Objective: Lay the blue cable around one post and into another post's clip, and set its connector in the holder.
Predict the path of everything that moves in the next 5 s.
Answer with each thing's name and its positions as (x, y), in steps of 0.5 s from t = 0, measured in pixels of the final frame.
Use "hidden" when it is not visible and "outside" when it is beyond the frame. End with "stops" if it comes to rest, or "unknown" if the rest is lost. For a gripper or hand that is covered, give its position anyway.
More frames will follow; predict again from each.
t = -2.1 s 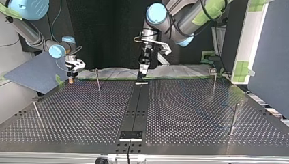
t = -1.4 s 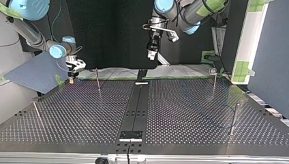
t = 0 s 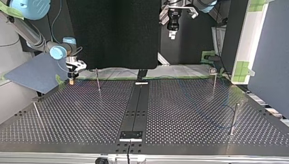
blue cable: (180, 84) (180, 85) (179, 86) (176, 87) (172, 90) (167, 92) (164, 93) stops
robot's left gripper: (171, 37) (169, 40) (170, 41) (171, 41) (172, 40) (172, 41) (172, 41) (173, 42) (173, 42) stops
robot's right gripper: (74, 81) (73, 85) (73, 86) (76, 84) (73, 87) (62, 91) (45, 89) (37, 87) (38, 91) (39, 91) (37, 92)

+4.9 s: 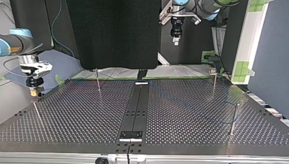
robot's right gripper: (37, 92) (38, 94) (37, 95) (35, 94) (36, 95) (38, 94) (39, 95) (38, 97) (36, 97) stops

